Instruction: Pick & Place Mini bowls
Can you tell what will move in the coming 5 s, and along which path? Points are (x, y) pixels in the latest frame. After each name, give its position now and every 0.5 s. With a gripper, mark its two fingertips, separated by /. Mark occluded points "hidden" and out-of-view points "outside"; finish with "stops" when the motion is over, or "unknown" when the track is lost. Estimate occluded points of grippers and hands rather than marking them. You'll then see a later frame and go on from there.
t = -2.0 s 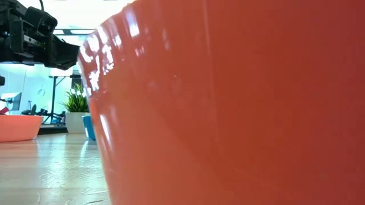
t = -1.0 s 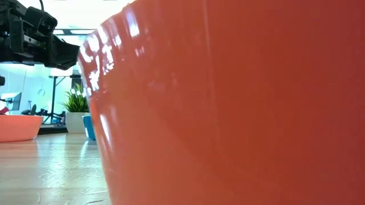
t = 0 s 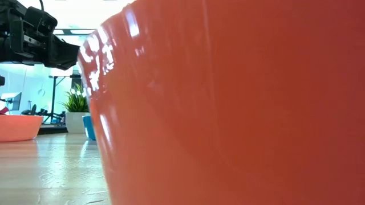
gripper: (111, 64)/(106, 66) (111, 64)/(106, 66) (111, 64)/(106, 66) (112, 61)/(106, 63) (113, 59)/(107, 62) (115, 65)/(109, 68) (117, 71)/(110, 73) (119, 75)/(111, 78) stops

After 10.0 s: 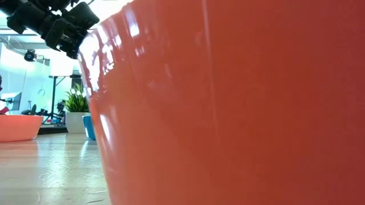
gripper: (122, 73)/(114, 76) (122, 73)/(114, 76) (122, 73)/(114, 76) (122, 73)/(114, 76) (122, 73)/(114, 76) (122, 74)/(114, 77) (122, 81)/(112, 84) (118, 101)/(104, 103) (114, 110)/(100, 111) (111, 120)/(96, 118) (108, 126)/(93, 124)

